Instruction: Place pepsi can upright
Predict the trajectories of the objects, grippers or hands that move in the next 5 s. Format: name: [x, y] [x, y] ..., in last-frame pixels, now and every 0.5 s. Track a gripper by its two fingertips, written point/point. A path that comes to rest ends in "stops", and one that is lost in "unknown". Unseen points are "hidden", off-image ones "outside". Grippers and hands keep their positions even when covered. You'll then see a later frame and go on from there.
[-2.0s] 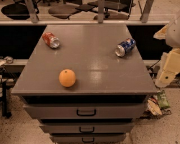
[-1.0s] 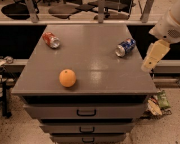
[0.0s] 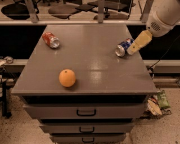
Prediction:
blue Pepsi can: [125, 48] [125, 48] [125, 48] [125, 48] [125, 48] [124, 48] [123, 49] [124, 49] [124, 49] [125, 49] [129, 49]
robot gripper: [129, 53]/[150, 30] [125, 49]/[149, 30] [114, 40]/[147, 29] [108, 35]/[143, 34] [103, 36]/[138, 43] [101, 37]/[135, 48] [102, 39]/[134, 53] [104, 42]/[136, 57] [107, 44]/[139, 58] [114, 47]/[139, 57] [121, 46]/[137, 55]

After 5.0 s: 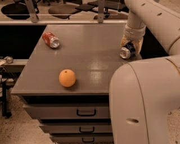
blue Pepsi can: [129, 49] [131, 44] [137, 37] [136, 38] [136, 39] [134, 37] [130, 30] [129, 25] [128, 27] [131, 29] [141, 32]
robot gripper: [121, 46]/[137, 55] [124, 42]/[138, 48] [130, 35]/[144, 41] [129, 36]/[143, 41] [128, 36]/[142, 41] [127, 33]/[140, 39] [123, 26]/[136, 31] [121, 22]/[135, 25] [121, 23]/[134, 26] [123, 25]/[135, 27] [134, 28]/[145, 29]

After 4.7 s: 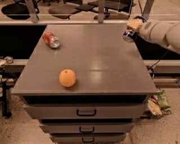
blue Pepsi can: [134, 29] [145, 34] [146, 35] [143, 35] [139, 36] [134, 37] [132, 40] [130, 44] [129, 46] [129, 48] [130, 49]
robot gripper: [127, 25]/[139, 27] [137, 29]/[148, 31] [139, 31]/[150, 32] [135, 32]/[147, 32] [131, 35]/[143, 32] [127, 38]/[139, 33] [124, 42]/[136, 35] [122, 45]/[135, 39] [122, 47]/[134, 40] [120, 51]/[135, 40] [119, 57]/[136, 36]

